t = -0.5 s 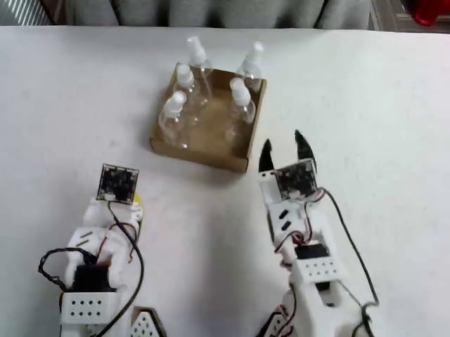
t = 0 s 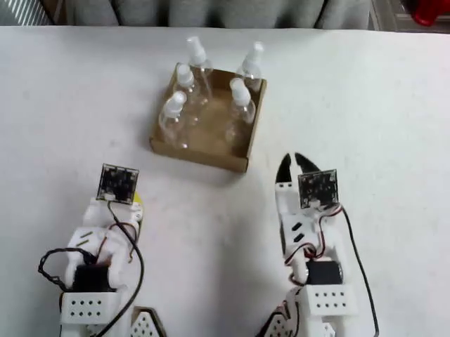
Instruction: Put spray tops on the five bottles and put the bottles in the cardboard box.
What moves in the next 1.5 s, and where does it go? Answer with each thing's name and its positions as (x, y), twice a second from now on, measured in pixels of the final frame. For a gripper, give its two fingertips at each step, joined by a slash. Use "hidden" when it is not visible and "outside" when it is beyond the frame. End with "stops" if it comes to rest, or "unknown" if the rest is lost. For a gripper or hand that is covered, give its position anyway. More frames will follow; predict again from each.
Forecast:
left gripper: (118, 194)/(129, 192) (119, 195)/(129, 193) (121, 202)/(131, 200) (123, 210)/(132, 209)
right gripper: (288, 153)/(295, 152) (287, 194)/(294, 194) (285, 225)/(293, 225) (285, 234)/(293, 233)

